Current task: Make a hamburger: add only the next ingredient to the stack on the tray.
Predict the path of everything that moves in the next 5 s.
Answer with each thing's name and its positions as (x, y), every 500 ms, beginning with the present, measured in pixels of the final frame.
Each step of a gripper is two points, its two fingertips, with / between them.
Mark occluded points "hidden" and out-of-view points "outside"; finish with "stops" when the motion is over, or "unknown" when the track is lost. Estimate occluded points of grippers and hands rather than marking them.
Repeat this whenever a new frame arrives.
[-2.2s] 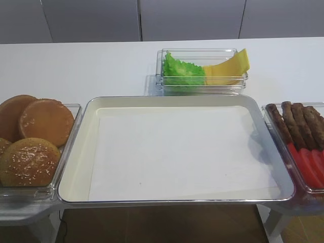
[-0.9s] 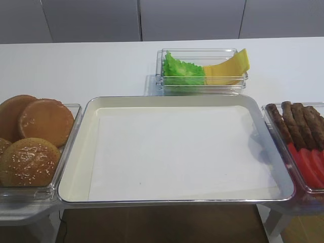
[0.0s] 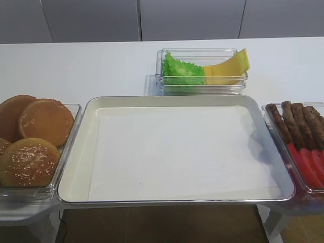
plain bottom bun half: (17, 121) (17, 121) (17, 121) (17, 121) (17, 121) (16, 120) (15, 117) (16, 97) (8, 73) (57, 89) (105, 105)
black robot gripper: outside (11, 86)/(3, 83) (13, 93)/(4, 91) (16, 102)/(7, 99) (17, 107)/(11, 103) (16, 106)/(11, 102) (16, 103)/(10, 99) (9, 85)/(4, 81) outside outside outside

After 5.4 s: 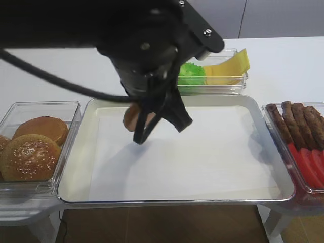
plain bottom bun half: (140, 117) hidden hidden hidden hidden (180, 150) stops
black robot gripper: (138, 142)/(185, 128) (160, 173)/(206, 152) (173, 195)/(215, 171) (177, 203)/(216, 179) (181, 203)/(220, 178) (181, 182)/(211, 159) (156, 128)/(159, 112) (134, 80)/(114, 71) outside outside outside

